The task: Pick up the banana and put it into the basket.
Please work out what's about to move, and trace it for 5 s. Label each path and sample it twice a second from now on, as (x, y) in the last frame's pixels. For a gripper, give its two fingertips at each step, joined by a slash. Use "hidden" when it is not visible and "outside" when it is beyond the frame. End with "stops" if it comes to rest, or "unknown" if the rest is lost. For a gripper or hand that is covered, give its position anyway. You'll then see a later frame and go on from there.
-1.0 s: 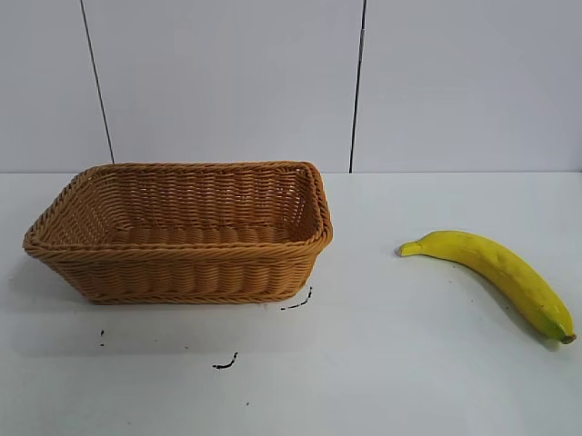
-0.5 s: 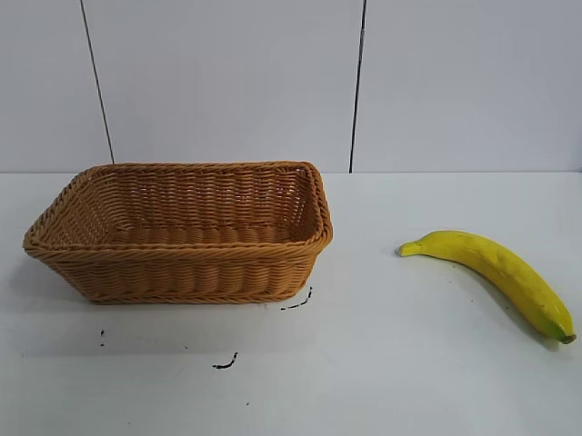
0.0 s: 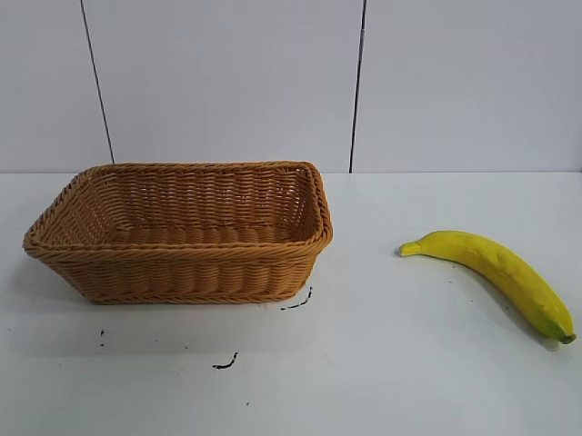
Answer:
yellow banana: (500, 272) (500, 272) (500, 272) (500, 272) (500, 272) (500, 272) (500, 272) (508, 247) (503, 126) (434, 80) (289, 76)
black gripper: outside outside (578, 103)/(580, 95) (535, 163)/(580, 154) (499, 213)/(572, 201) (480, 263)/(555, 252) (489, 287)/(541, 275) (505, 267)/(545, 254) (500, 147)/(543, 134) (429, 103)/(470, 86) (293, 103)/(326, 82)

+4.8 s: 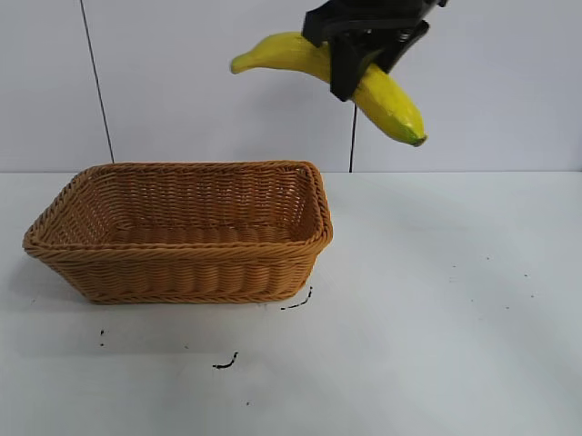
yellow banana: (344, 75) (179, 81) (188, 178) (198, 209) (207, 231) (212, 235) stops
black gripper: (342, 100)/(378, 79) (193, 114)/(221, 91) (185, 199)/(212, 183) (187, 211)/(215, 191) (182, 182)/(229, 156) (204, 112)/(285, 92) (320, 88)/(407, 88) (439, 86)/(526, 88) (509, 129)/(572, 132) (573, 195)/(580, 195) outside

